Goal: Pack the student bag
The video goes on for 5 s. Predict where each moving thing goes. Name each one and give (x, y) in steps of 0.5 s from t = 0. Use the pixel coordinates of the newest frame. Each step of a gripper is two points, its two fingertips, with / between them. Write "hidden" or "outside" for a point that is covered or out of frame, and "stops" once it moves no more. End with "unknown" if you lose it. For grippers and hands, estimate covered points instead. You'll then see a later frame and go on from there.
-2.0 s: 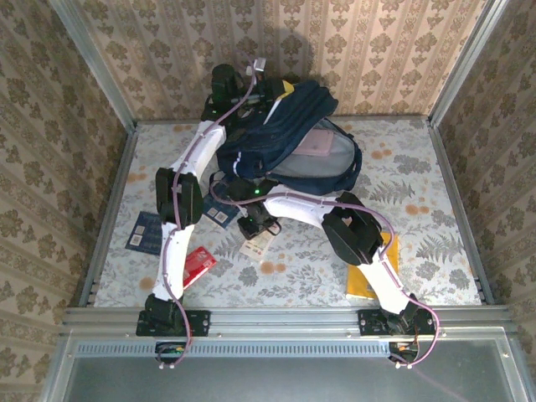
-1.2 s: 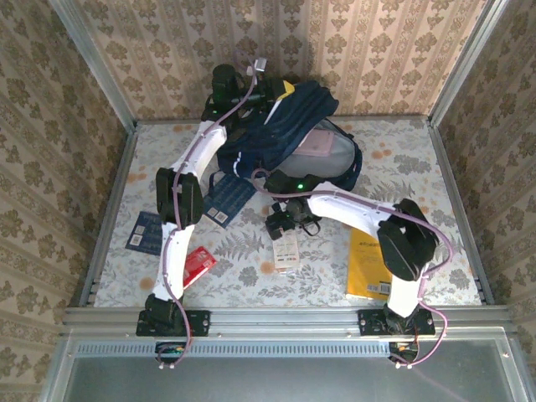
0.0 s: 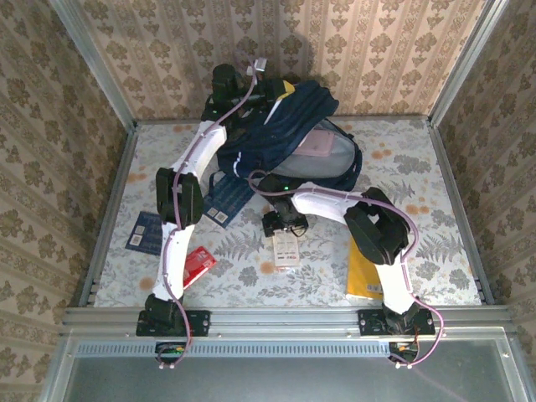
navy backpack: (291, 141) (291, 141) (291, 141) (291, 141) (291, 141) (290, 140) (290, 140) (292, 150) (291, 160) stops
white labelled stationery case: (285, 238) (291, 240) (301, 245) (300, 246) (300, 247) (301, 246) (304, 244) (305, 244) (305, 244) (305, 244) (301, 250)
robot's left gripper: (294, 89)/(294, 89) (293, 89)/(294, 89) (294, 89)/(294, 89) (294, 89)/(294, 89) (294, 89)/(294, 89) (293, 89)/(293, 89) (292, 88)/(292, 88) (301, 105)/(301, 105) (318, 144)/(325, 136) (276, 183)/(288, 178) (270, 224)/(282, 217)
robot's right gripper: (273, 233)/(296, 228) (278, 237)/(296, 234) (278, 237)/(297, 233) (283, 243)/(309, 233) (283, 244)/(304, 234) (288, 244)/(304, 237) (289, 233)/(310, 225) (299, 230)/(320, 228) (305, 230)/(323, 231) (302, 238)/(324, 238) (291, 240)/(311, 241)

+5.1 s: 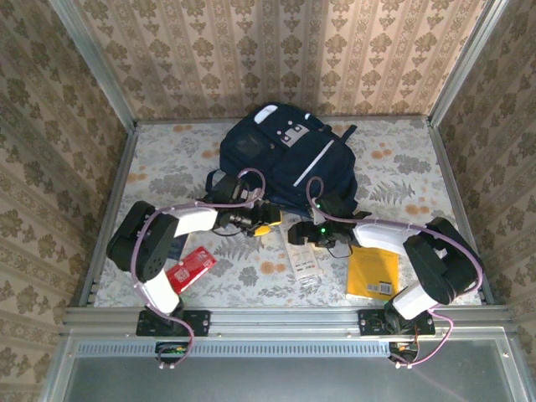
white labelled stationery case: (300, 251) (290, 250) (282, 249) (279, 248) (278, 240) (278, 229) (278, 226) (277, 213) (284, 189) (293, 176) (300, 174)
robot's left gripper: (270, 229)/(282, 221) (272, 232)/(284, 225) (267, 231)/(281, 225) (266, 238)/(278, 232) (263, 234)/(276, 228) (256, 208)/(267, 204) (275, 206)/(278, 206) (279, 202)/(279, 202) (279, 166)/(280, 165) (285, 159)/(285, 158) (286, 163)/(287, 158)
robot's right gripper: (289, 240)/(308, 241) (277, 241)/(293, 244) (276, 241)/(291, 245) (275, 242)/(285, 245) (278, 246)/(279, 246) (280, 231)/(280, 231) (277, 231)/(278, 231) (279, 229)/(282, 226) (295, 213)/(302, 213) (302, 191)/(303, 193) (311, 188)/(311, 189)

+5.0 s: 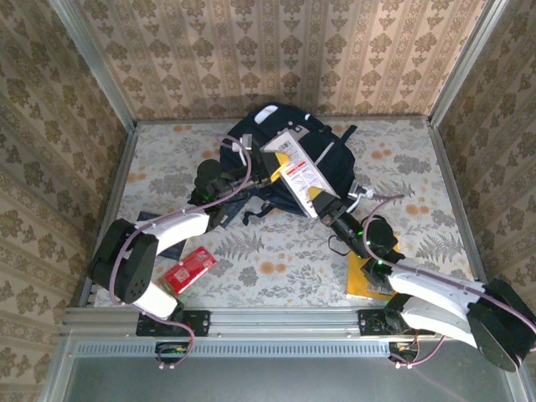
navy backpack: (290, 162) (290, 162) (290, 162) (290, 162) (289, 160) (289, 158) (290, 156) (297, 155) (297, 152) (288, 143) (284, 142)
white labelled stationery case: (300, 174) (366, 176) (378, 188) (374, 195) (367, 195) (358, 194) (342, 186) (311, 167) hidden hidden (277, 152)
dark blue book: (228, 199) (228, 199) (228, 199) (228, 199) (228, 199) (228, 199) (228, 202) (227, 215) stops
robot's left gripper: (286, 163)/(287, 158) (290, 142)/(302, 140) (313, 166)/(325, 164) (320, 168)/(328, 167) (320, 167)/(320, 167) (305, 133)/(305, 133) (300, 116)/(300, 116) (304, 110)/(305, 110) (298, 104)/(298, 103) (291, 98)/(291, 98) (261, 81)/(261, 81)
robot's right gripper: (311, 188)/(311, 189) (368, 190)/(369, 191) (379, 204)/(380, 205) (376, 211)/(377, 212) (374, 213)/(375, 213) (377, 209)/(378, 210) (348, 198)/(350, 199) (318, 171)/(318, 172) (287, 156)/(290, 160) (283, 150)/(300, 164) (302, 142)/(324, 151)

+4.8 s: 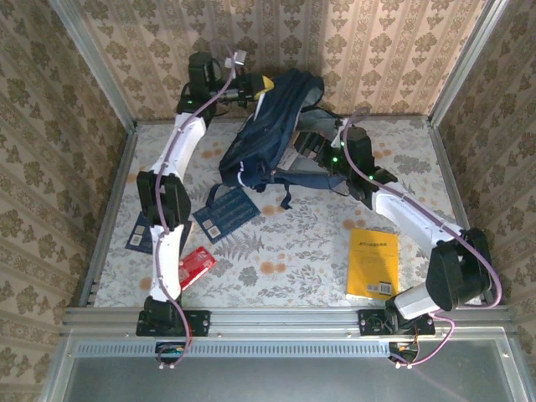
navy backpack: (283, 137) (286, 149) (289, 160) stops
red stationery pack: (188, 271) (188, 271) (188, 271) (188, 271) (188, 271) (188, 271) (204, 265) (261, 260) stops
dark blue book: (226, 215) (227, 217) (228, 219) (229, 220) (229, 220) (229, 220) (238, 213) (244, 213) stops
robot's left gripper: (272, 85)/(272, 85) (269, 90)/(269, 90) (310, 125)/(310, 125) (296, 141)/(305, 136) (218, 183)/(234, 175) (197, 259)/(215, 246) (214, 253)/(233, 245) (268, 244)/(286, 243) (249, 242)/(266, 238) (245, 255)/(262, 250) (247, 255)/(264, 249)
robot's right gripper: (297, 139)/(317, 150) (315, 155)/(337, 160) (316, 171)/(334, 171) (322, 171)/(325, 170) (303, 201)/(307, 200) (300, 213)/(306, 211) (298, 215)/(304, 213) (299, 215)/(307, 213) (291, 232)/(298, 232) (278, 255)/(279, 255) (274, 255)/(275, 255)

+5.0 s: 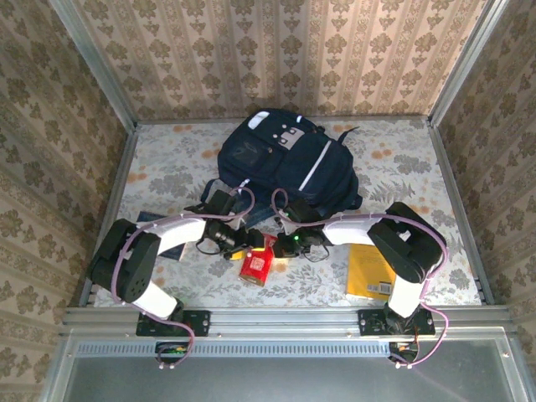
navy backpack: (288, 162) (288, 162) (288, 162) (288, 162) (288, 162) (288, 162) (288, 162) (288, 163) (288, 163) (287, 160) (282, 151)
red stationery pack: (260, 259) (261, 257) (262, 243) (268, 211) (281, 178) (303, 174) (354, 173) (372, 181) (372, 184) (365, 185) (358, 179)
robot's left gripper: (247, 255)/(264, 249) (264, 248)/(271, 244) (263, 243)/(264, 242) (265, 198)/(265, 197) (275, 167)/(275, 166) (285, 170)/(287, 166) (284, 145)/(296, 141) (311, 167)/(321, 165) (321, 172)/(326, 171) (319, 166)/(319, 166) (285, 117)/(286, 117)
robot's right gripper: (274, 255)/(275, 255) (272, 254)/(272, 254) (275, 249)/(279, 249) (288, 204)/(302, 209) (296, 187)/(298, 197) (302, 181)/(302, 182) (364, 178)/(365, 179) (380, 187)/(381, 188) (376, 193)/(377, 194) (373, 195)/(374, 195) (376, 184)/(377, 184)

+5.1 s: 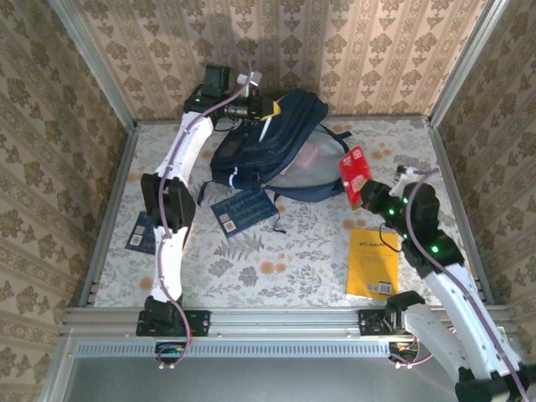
navy backpack: (281, 149) (280, 150) (278, 151) (277, 149) (272, 144) (260, 146) (260, 152) stops
white labelled stationery case: (271, 159) hidden hidden hidden (265, 158) (255, 154) hidden hidden hidden hidden hidden
dark blue book: (244, 213) (244, 213) (244, 213) (244, 213) (244, 213) (244, 213) (244, 213) (244, 213) (249, 216) (260, 230) (271, 245)
pink pencil case: (299, 152) hidden hidden hidden (285, 147) (279, 147) hidden hidden hidden hidden hidden
robot's left gripper: (280, 111)/(280, 111) (283, 112)/(283, 112) (284, 110)/(284, 110) (280, 106)/(281, 106) (261, 99)/(262, 99) (274, 115)/(278, 109) (239, 151)/(249, 144) (227, 203)/(240, 196) (238, 223)/(253, 220) (269, 250)/(282, 251) (270, 242)/(282, 241)
robot's right gripper: (363, 182)/(364, 183) (314, 170)/(315, 171) (286, 161)/(287, 161) (255, 152)/(263, 159) (277, 149)/(291, 157) (317, 163)/(333, 170) (305, 200)/(323, 200) (296, 222)/(314, 218) (297, 226)/(314, 221) (299, 229)/(316, 224) (298, 239)/(314, 239)

